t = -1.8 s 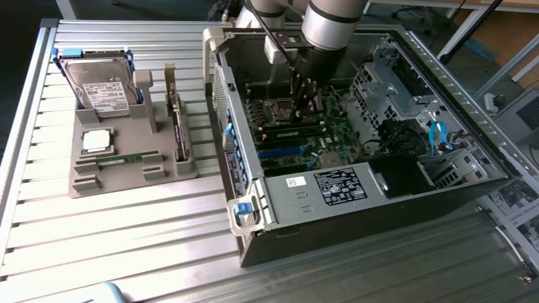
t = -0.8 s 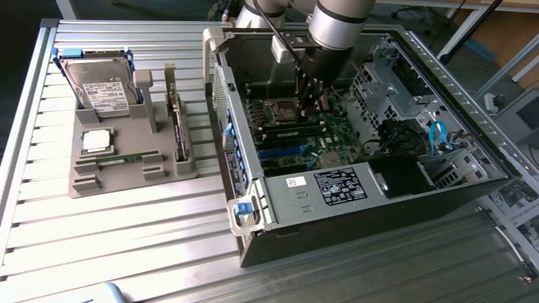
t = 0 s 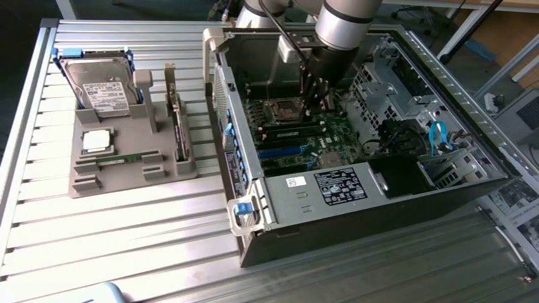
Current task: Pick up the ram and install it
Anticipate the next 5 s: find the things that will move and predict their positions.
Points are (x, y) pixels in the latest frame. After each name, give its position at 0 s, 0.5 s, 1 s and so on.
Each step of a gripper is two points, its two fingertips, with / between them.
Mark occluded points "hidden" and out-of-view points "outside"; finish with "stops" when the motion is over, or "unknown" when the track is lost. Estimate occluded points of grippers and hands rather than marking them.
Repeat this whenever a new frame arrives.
gripper: (305, 120)/(305, 120) (308, 120)/(308, 120) (311, 120)/(311, 120) (317, 119)/(317, 119) (321, 117)/(321, 117) (324, 115)/(324, 115) (327, 114)/(327, 114) (329, 111)/(329, 112) (331, 110)/(331, 110) (333, 108)/(333, 108) (335, 106)/(335, 107)

